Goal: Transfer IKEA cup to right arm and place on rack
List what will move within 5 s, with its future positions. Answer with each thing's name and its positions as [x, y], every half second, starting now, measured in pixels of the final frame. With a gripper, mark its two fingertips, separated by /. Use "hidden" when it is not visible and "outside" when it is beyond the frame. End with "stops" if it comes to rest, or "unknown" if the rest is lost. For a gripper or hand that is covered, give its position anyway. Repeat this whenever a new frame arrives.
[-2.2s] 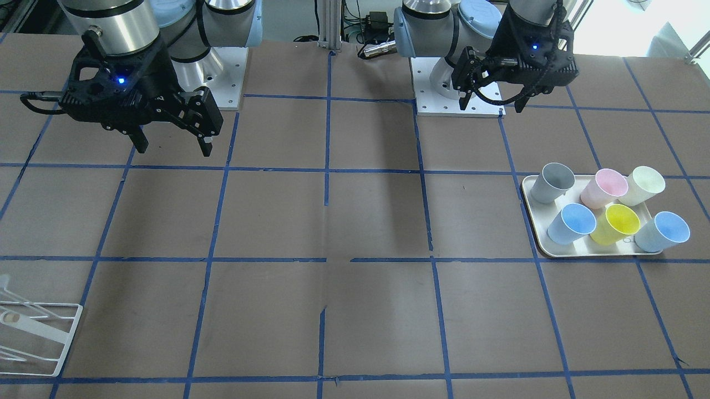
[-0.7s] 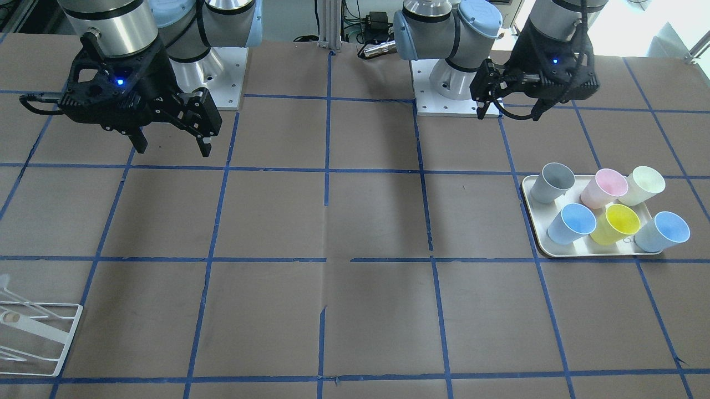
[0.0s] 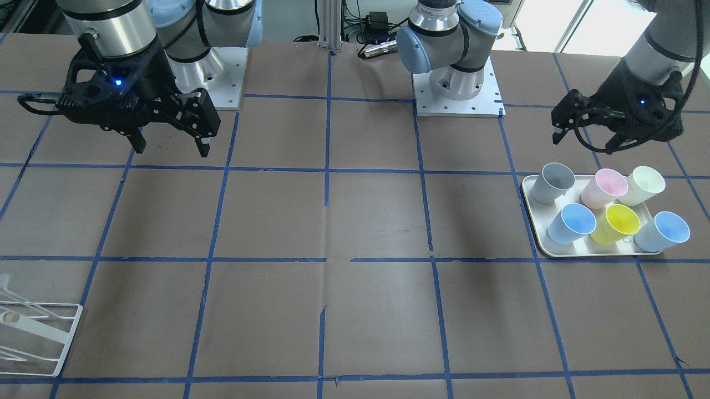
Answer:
light blue cup: [571, 224] [571, 224] [571, 224] [571, 224] [571, 224] [570, 224] [569, 225] [570, 229] [533, 210] [485, 185] [437, 160]
robot's left gripper: [599, 149]/[551, 141] [630, 184]/[584, 169] [626, 214]/[587, 197] [618, 232]/[587, 216] [609, 237]/[580, 222] [604, 240]/[577, 225] [596, 240]/[576, 229] [586, 237]/[586, 236] [593, 238]/[592, 237] [548, 212]/[548, 212] [466, 168]/[466, 168]
robot's right gripper: [203, 153]/[145, 149] [203, 153]/[145, 149] [203, 153]/[145, 149] [203, 153]/[145, 149] [203, 153]/[144, 149] [202, 153]/[144, 149] [202, 153]/[143, 149] [187, 156]/[128, 153] [144, 155]/[83, 151] [117, 146]/[56, 141] [123, 137]/[74, 135]

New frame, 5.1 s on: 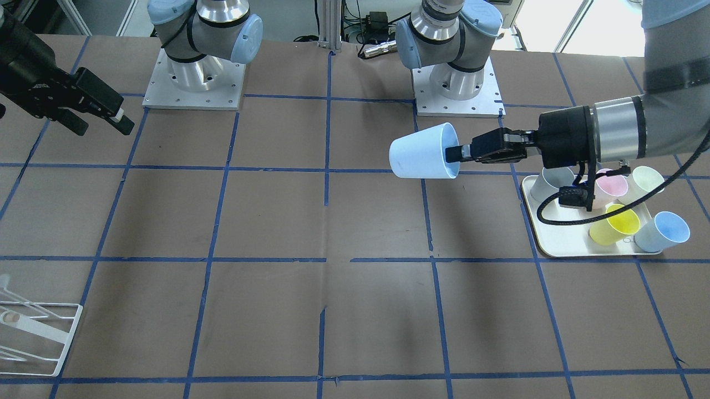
light blue cup: [425, 153] [378, 152] [331, 152] [302, 148] [277, 143] [263, 140] [257, 139] stops
robot's left gripper: [446, 158]/[446, 158] [380, 142]/[380, 142] [334, 152]/[334, 152] [315, 152]/[315, 152] [290, 141]/[290, 141] [283, 138]/[283, 138] [274, 136]/[274, 136] stops
robot's right gripper: [130, 131]/[86, 130] [150, 104]/[129, 108] [146, 101]/[144, 104] [146, 101]/[158, 104] [170, 99]/[184, 103] [209, 118]/[216, 122] [222, 130]/[228, 132] [230, 135]/[235, 136] [236, 138]/[240, 139] [250, 137]/[251, 138] [249, 138]/[250, 139]

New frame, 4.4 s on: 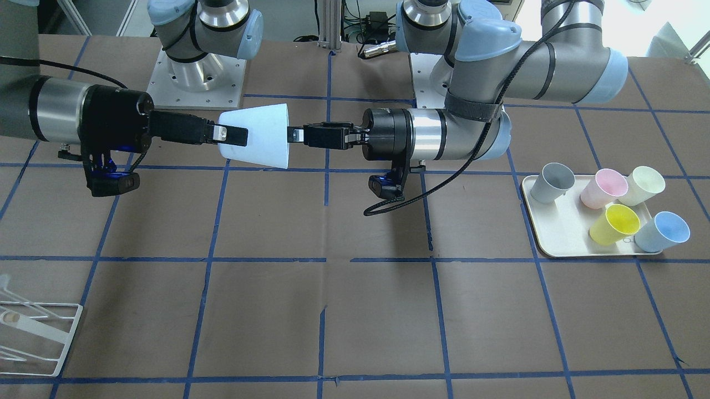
light blue cup: [255, 136] [254, 137] [242, 155] [221, 183] [194, 213] [117, 253] [68, 266] [28, 268] [9, 275] [9, 285] [13, 289]
robot's left gripper: [272, 133]/[272, 133] [274, 132]/[273, 133] [313, 141]/[317, 150] [383, 135]/[377, 138] [477, 148]/[443, 148] [533, 140]/[487, 143] [513, 133]/[465, 134] [499, 121]/[453, 121] [503, 120]/[455, 120] [509, 125]/[461, 127] [508, 126]/[460, 127]
robot's right gripper: [250, 137]/[251, 138] [249, 138]/[250, 139] [243, 142]/[246, 143] [240, 157]/[229, 164] [198, 207]/[168, 212] [125, 247]/[85, 249] [53, 271]/[6, 274] [7, 259]/outside [6, 262]/outside [8, 274]/outside [18, 284]/outside

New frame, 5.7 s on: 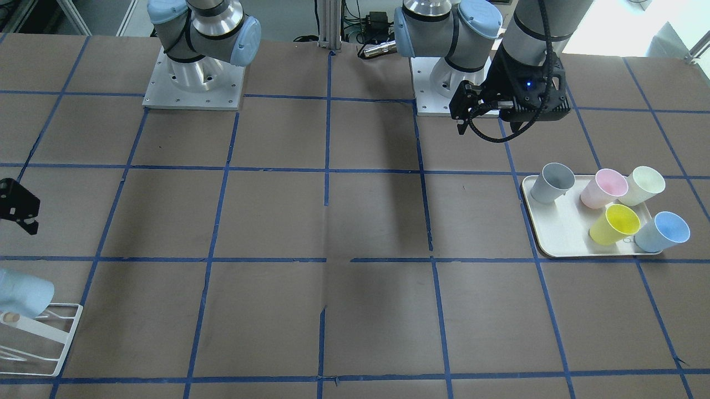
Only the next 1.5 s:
robot's right gripper: [30, 233]/outside [102, 163]/[35, 170] [187, 135]/[123, 141] [202, 138]/[141, 143]

